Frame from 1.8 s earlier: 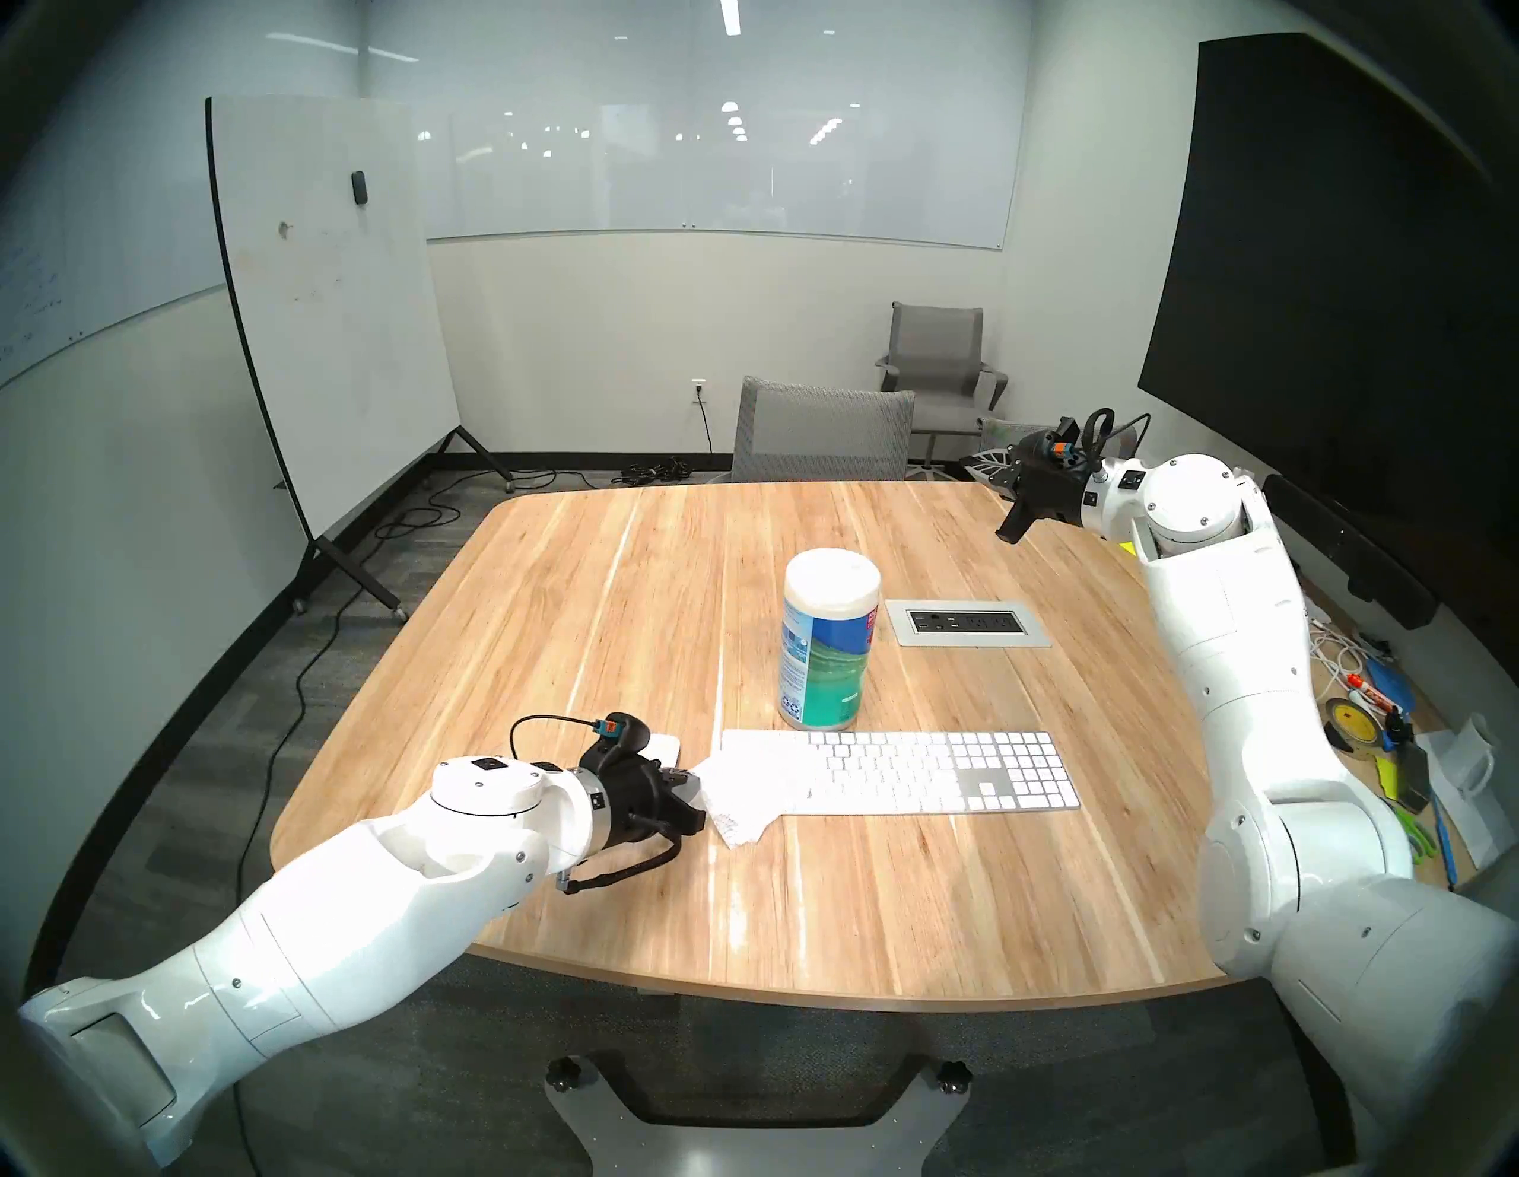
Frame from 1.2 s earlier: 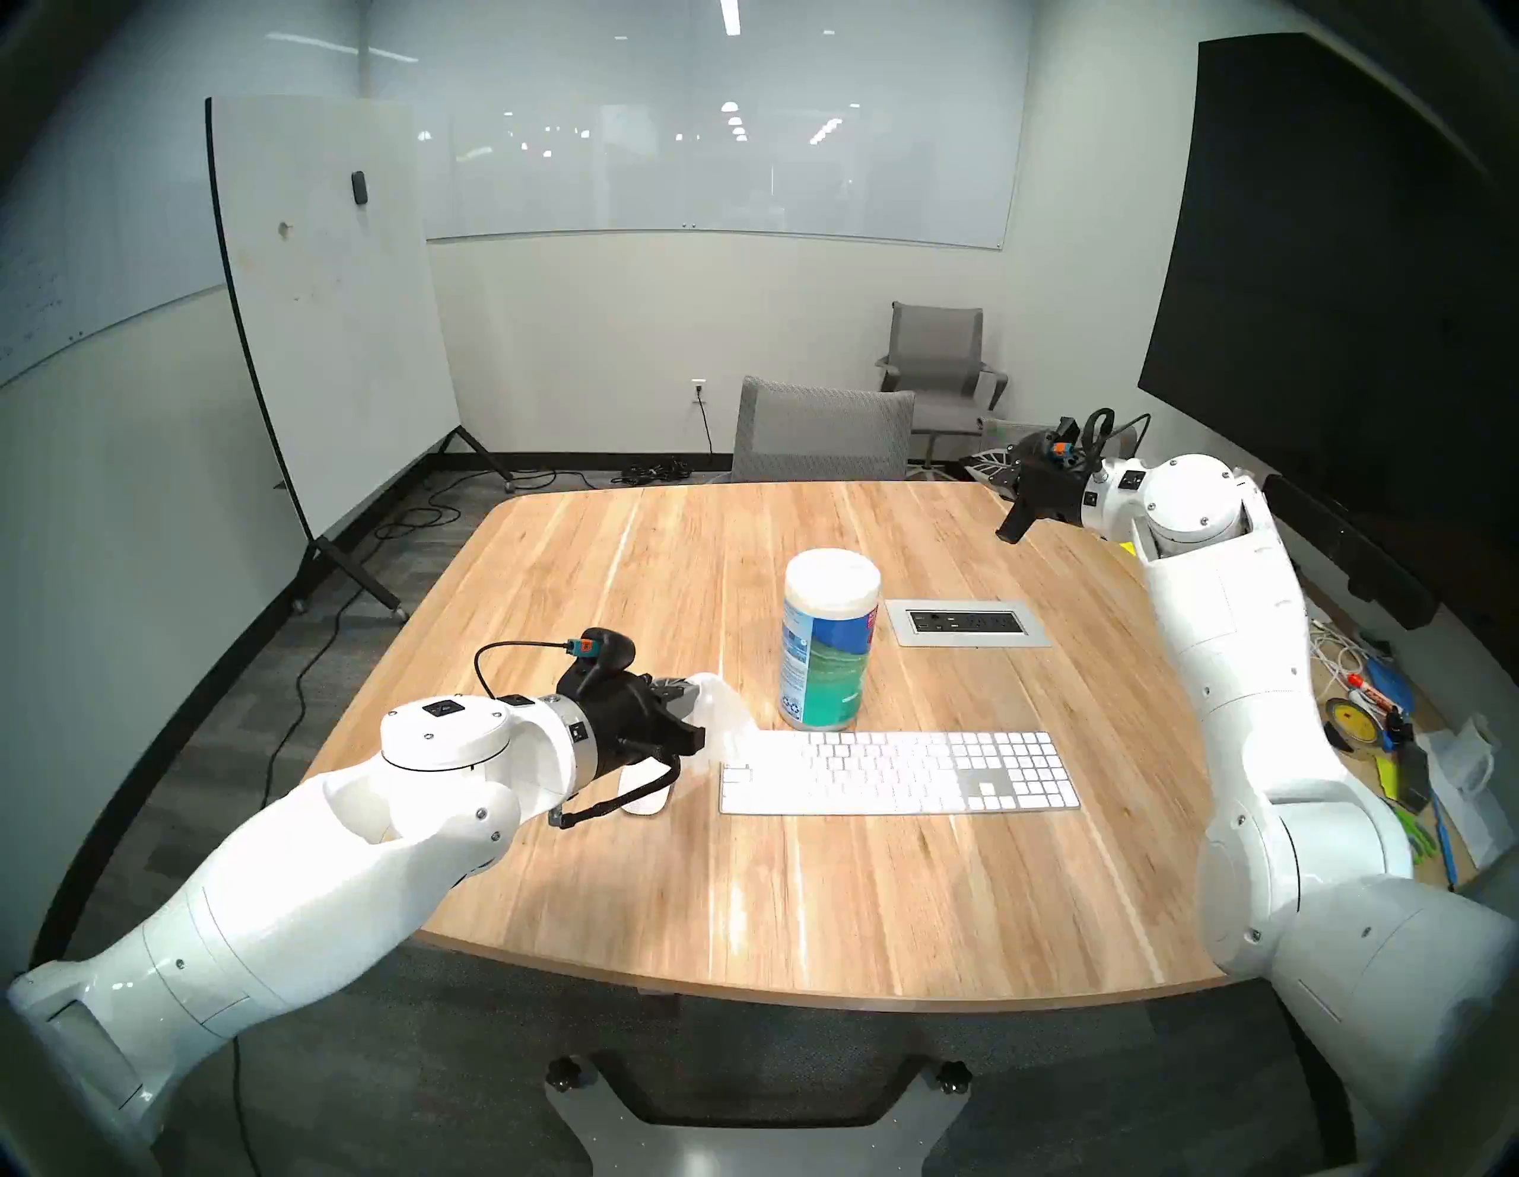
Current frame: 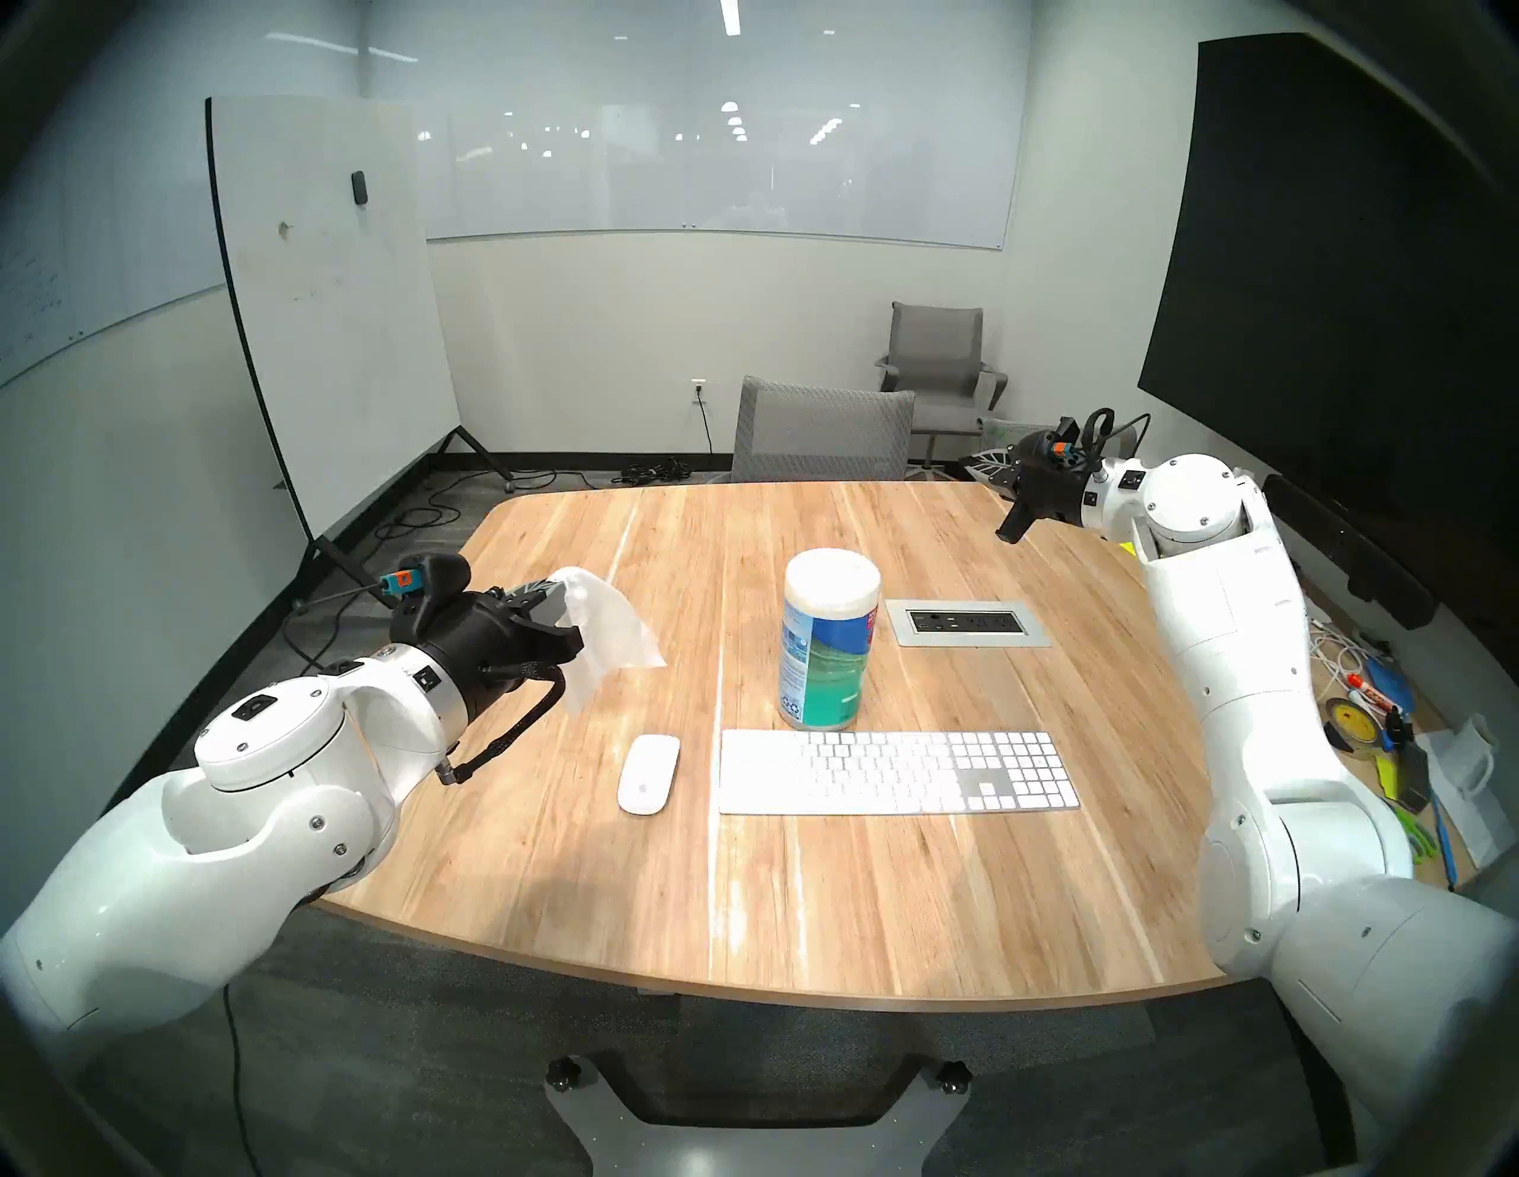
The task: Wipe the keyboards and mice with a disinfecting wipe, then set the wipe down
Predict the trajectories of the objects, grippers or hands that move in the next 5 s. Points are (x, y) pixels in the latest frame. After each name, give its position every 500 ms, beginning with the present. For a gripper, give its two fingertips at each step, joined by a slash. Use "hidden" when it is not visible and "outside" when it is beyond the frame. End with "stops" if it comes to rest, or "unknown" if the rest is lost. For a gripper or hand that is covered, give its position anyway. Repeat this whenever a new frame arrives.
white disinfecting wipe: (600, 629) (584, 622) (570, 618) (565, 616) (565, 615) (565, 615) (563, 616) (556, 624) (549, 632) (548, 645) (568, 681)
robot's left gripper: (565, 576)/(567, 576) (485, 567)/(556, 558) (484, 562)/(555, 552) (484, 559)/(555, 550) (483, 558)/(554, 548) (483, 557)/(554, 548) (483, 557)/(554, 547) (514, 550)/(517, 550) (510, 555)/(512, 554) (539, 597)/(541, 596) (555, 620)/(557, 620)

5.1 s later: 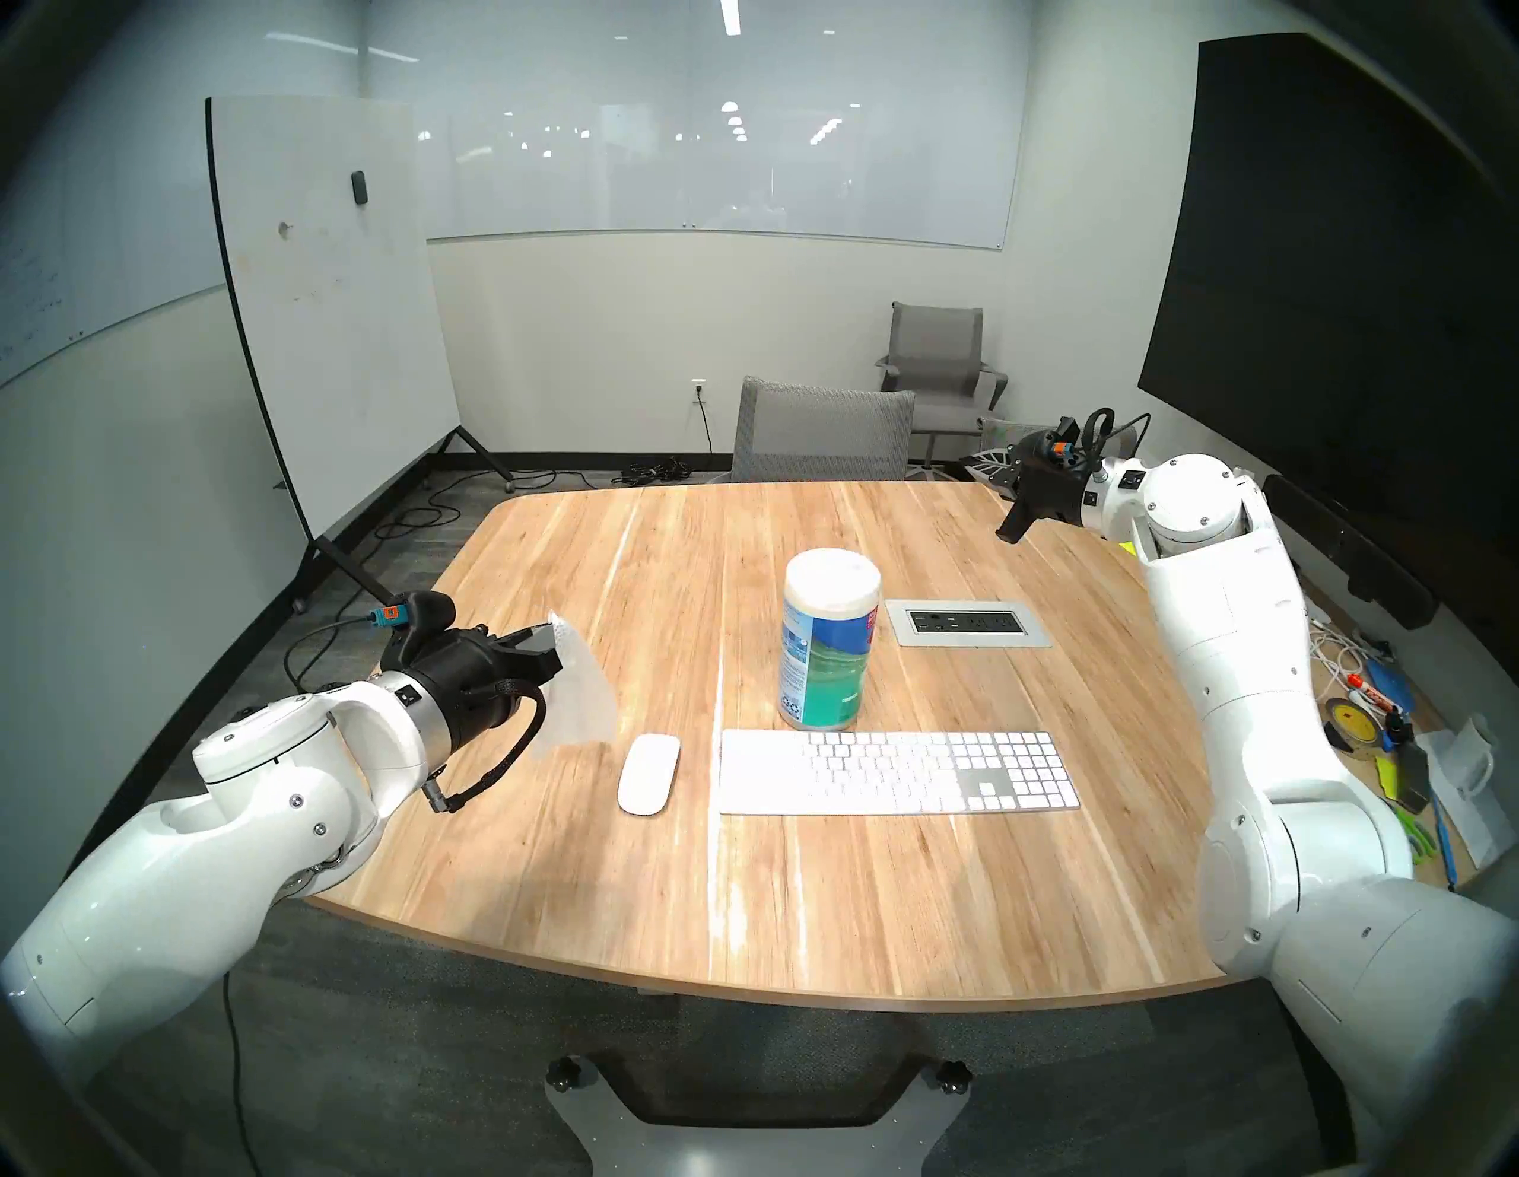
white disinfecting wipe: (572, 688) (603, 778) (596, 778) (613, 786) (621, 788) (629, 789) (637, 790) (641, 794) (638, 794) (635, 778) (653, 781)
robot's left gripper: (561, 625)/(563, 624) (599, 724)/(601, 723) (568, 725)/(570, 725) (591, 738)/(593, 738) (598, 738)/(601, 737) (627, 738)/(629, 738) (647, 739)/(649, 739) (651, 742)/(653, 742) (646, 759)/(648, 759) (621, 734)/(623, 733) (649, 748)/(651, 747)

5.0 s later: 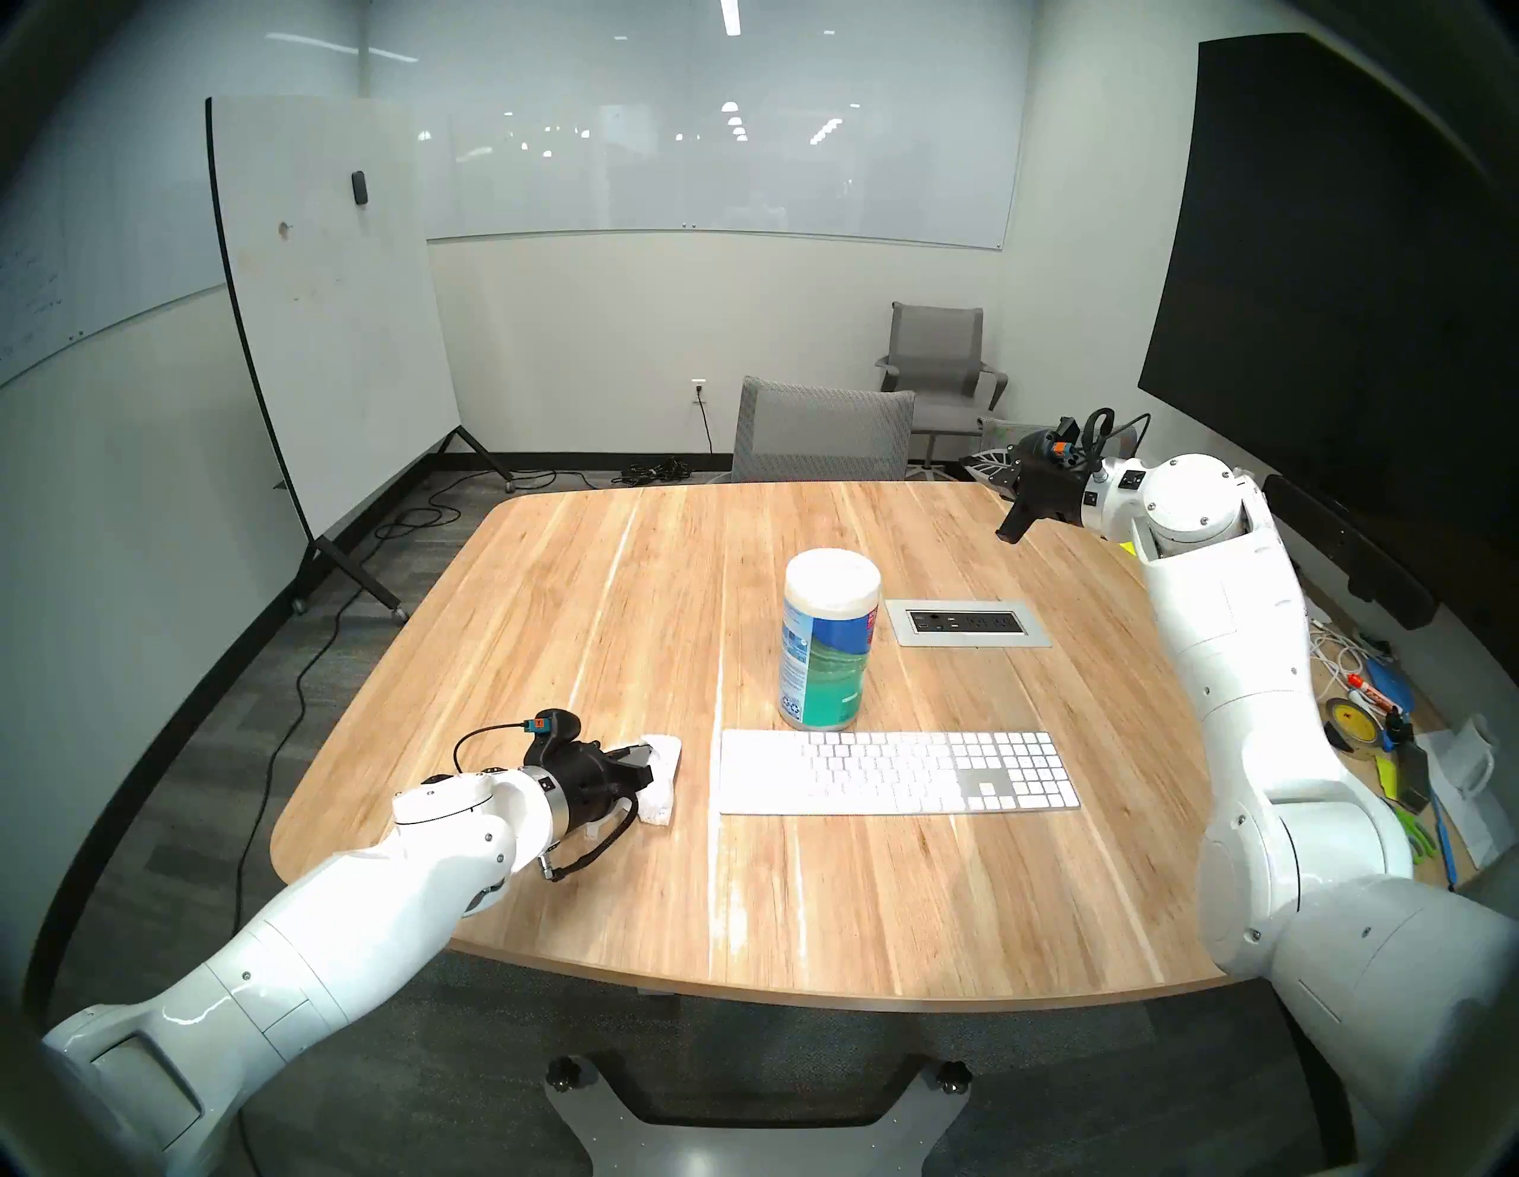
white disinfecting wipe: (653, 781) (662, 769) (667, 790) (647, 813) (638, 816) (623, 801) (608, 785) (584, 748) (581, 721) (550, 674) (539, 627)
white computer mouse: (648, 774) (653, 774) (657, 788) (653, 804) stops
robot's left gripper: (649, 748)/(651, 747) (667, 734)/(669, 733) (670, 753)/(671, 752) (634, 775)/(636, 775) (634, 774)/(636, 774) (666, 807)/(668, 807) (612, 730)/(614, 729) (586, 689)/(588, 689) (559, 665)/(561, 664) (531, 612)/(533, 612) (519, 572)/(521, 571)

